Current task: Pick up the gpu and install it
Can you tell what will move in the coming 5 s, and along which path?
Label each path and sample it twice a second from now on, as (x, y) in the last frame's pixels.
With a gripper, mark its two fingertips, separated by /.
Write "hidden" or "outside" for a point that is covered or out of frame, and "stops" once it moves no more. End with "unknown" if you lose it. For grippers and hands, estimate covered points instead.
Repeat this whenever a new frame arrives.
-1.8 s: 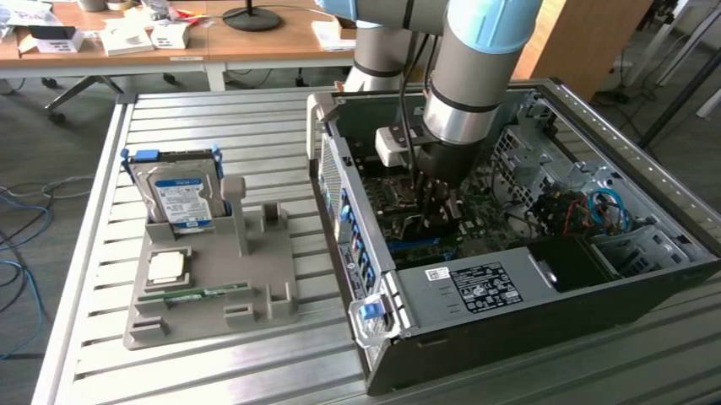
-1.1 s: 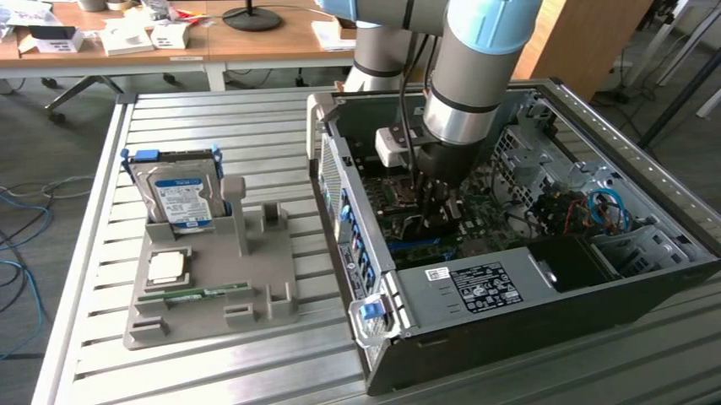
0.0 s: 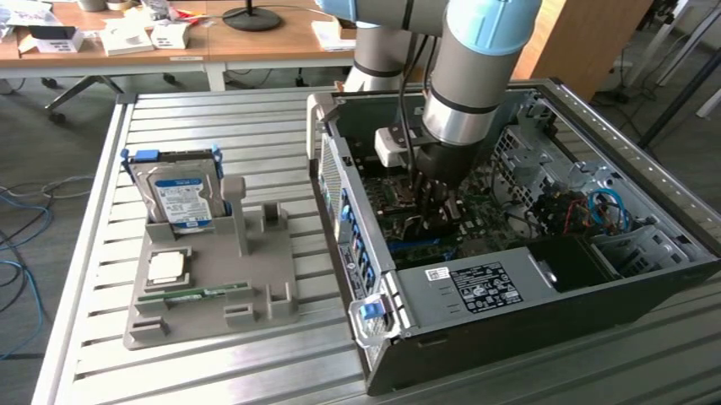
gripper: (414, 237)/(420, 249) (414, 237)/(420, 249) (415, 234)/(420, 247) (417, 229)/(422, 241) (419, 221)/(425, 234) (422, 213)/(428, 226) (424, 205)/(430, 218) (426, 199)/(432, 211) (428, 193)/(434, 206) stops

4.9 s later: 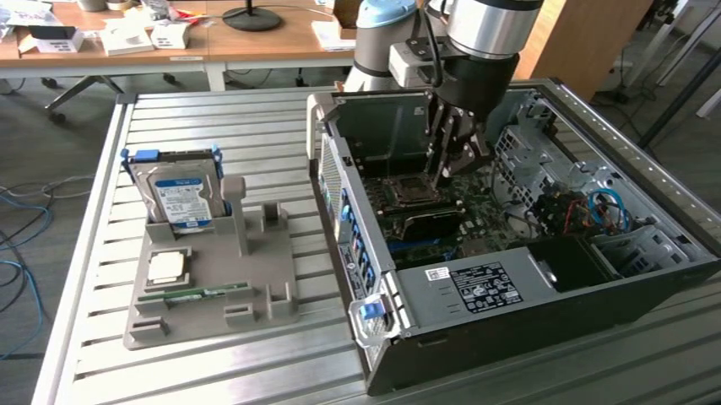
gripper: (429, 190)/(435, 203) (429, 190)/(435, 203) (429, 191)/(435, 202) (432, 196)/(432, 197) (432, 196)/(432, 197) (431, 201)/(431, 201) (429, 205)/(429, 206) (428, 210)/(428, 210) (426, 214)/(426, 215) (425, 219)/(425, 219) (424, 221)/(424, 222)

